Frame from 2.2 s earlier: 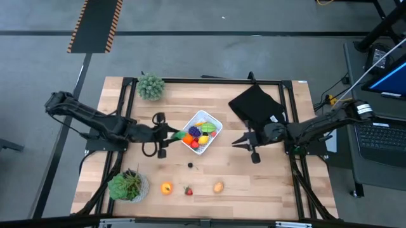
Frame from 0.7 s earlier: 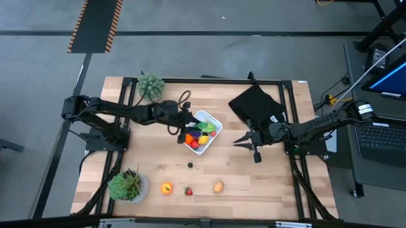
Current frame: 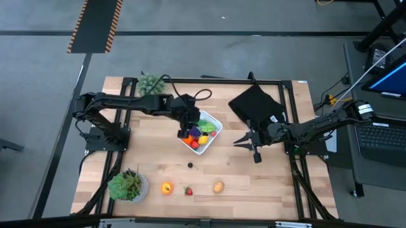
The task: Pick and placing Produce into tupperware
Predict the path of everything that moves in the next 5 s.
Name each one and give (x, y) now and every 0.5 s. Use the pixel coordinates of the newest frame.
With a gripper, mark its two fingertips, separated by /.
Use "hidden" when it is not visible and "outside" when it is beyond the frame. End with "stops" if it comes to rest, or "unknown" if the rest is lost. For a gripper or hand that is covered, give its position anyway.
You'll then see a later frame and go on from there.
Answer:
robot's left gripper: (199, 120)/(198, 125) (198, 119)/(197, 124) (198, 121)/(197, 126) (198, 128)/(197, 133) (203, 127)/(202, 132) (206, 121)/(205, 126) (206, 121)/(205, 126) (206, 120)/(205, 126) (205, 119)/(204, 125) (198, 134)/(196, 141) (187, 150)/(186, 156)
robot's right gripper: (234, 146)/(233, 144) (234, 145)/(233, 143) (234, 146)/(233, 144) (234, 146)/(234, 144) (234, 146)/(234, 144) (234, 146)/(234, 144) (234, 146)/(234, 144) (234, 146)/(234, 144) (234, 146)/(234, 144) (234, 146)/(234, 144) (234, 154)/(234, 152)

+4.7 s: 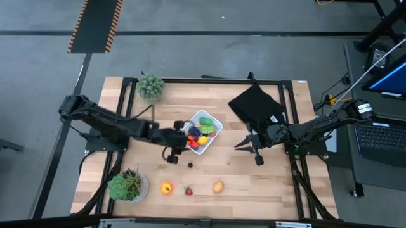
robot's left gripper: (192, 141)/(191, 148) (185, 152)/(184, 157) (181, 160)/(180, 164) (180, 165)/(179, 167) stops
robot's right gripper: (235, 149)/(234, 147) (229, 161)/(229, 159) (220, 179)/(219, 177) (219, 188)/(216, 182) (228, 194)/(221, 182) (225, 195)/(219, 182) (221, 192)/(216, 179) stops

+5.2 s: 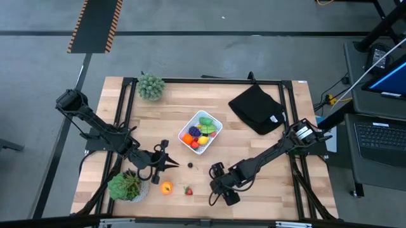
tan toy potato: hidden hidden hidden hidden hidden (216, 138) (213, 129) (208, 129) (207, 131) hidden hidden
robot's left gripper: (179, 165)/(179, 166) (179, 165)/(179, 166) (179, 165)/(179, 167) (186, 152)/(186, 154) (191, 144)/(191, 144) (192, 135)/(192, 136) (192, 127)/(192, 127) (191, 125)/(190, 127) (189, 120)/(188, 123) stops
robot's right gripper: (219, 193)/(215, 182) (219, 191)/(215, 183) (215, 188)/(213, 179) (213, 174)/(211, 165) (216, 158)/(214, 149) (213, 143)/(211, 135) (212, 134)/(210, 126) (210, 136)/(207, 128) (210, 138)/(206, 130) (206, 142)/(202, 135) (204, 146)/(199, 139)

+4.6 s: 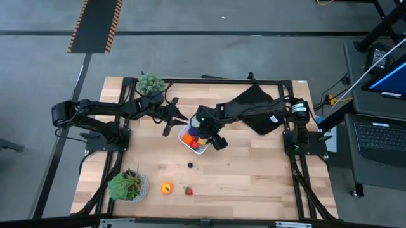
robot's left gripper: (189, 121)/(188, 123) (188, 122)/(188, 123) (188, 122)/(188, 123) (188, 122)/(188, 123) (188, 121)/(188, 124) (188, 121)/(188, 125) (183, 130)/(182, 133) (184, 147)/(183, 149) (185, 160)/(184, 161) (182, 164)/(182, 164) (182, 165)/(181, 167)
robot's right gripper: (206, 144)/(202, 137) (204, 146)/(200, 139) (205, 146)/(200, 139) (205, 146)/(199, 139) (204, 147)/(198, 138) (211, 144)/(204, 134) (216, 147)/(210, 136) (216, 147)/(212, 135) (219, 158)/(213, 145) stops

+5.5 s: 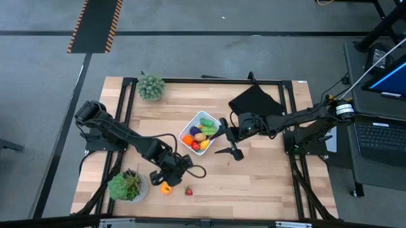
orange toy bell pepper: (166, 188) (166, 188) (166, 188) (166, 188) (166, 188) (165, 192) (164, 199) (164, 204) (163, 202) (162, 201) hidden
robot's left gripper: (180, 177)/(177, 179) (178, 185)/(174, 187) (179, 185)/(174, 187) (180, 183)/(172, 187) (179, 181)/(170, 188) (174, 175)/(166, 182) (175, 175)/(168, 183) (175, 174)/(168, 183) (179, 173)/(174, 183) (174, 180)/(172, 191) (170, 193)/(168, 204)
robot's right gripper: (215, 153)/(210, 140) (215, 155)/(210, 142) (216, 158)/(211, 146) stops

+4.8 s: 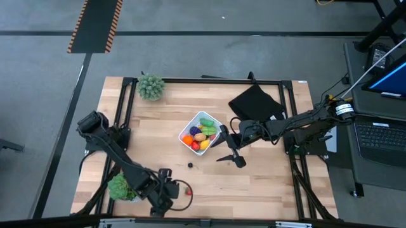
robot's left gripper: (172, 189)/(170, 201) (168, 197)/(164, 207) (171, 199)/(167, 210) (171, 197)/(167, 211) (168, 194)/(167, 211) (165, 195)/(166, 211) (165, 195)/(166, 211) (163, 193)/(165, 209) (162, 191)/(164, 207) stops
robot's right gripper: (217, 161)/(211, 148) (215, 168)/(209, 155) (212, 173)/(206, 161) (212, 173)/(206, 161) (212, 173)/(206, 161) (214, 176)/(207, 164) (214, 176)/(207, 164) (214, 177)/(207, 164) (216, 180)/(209, 168) stops

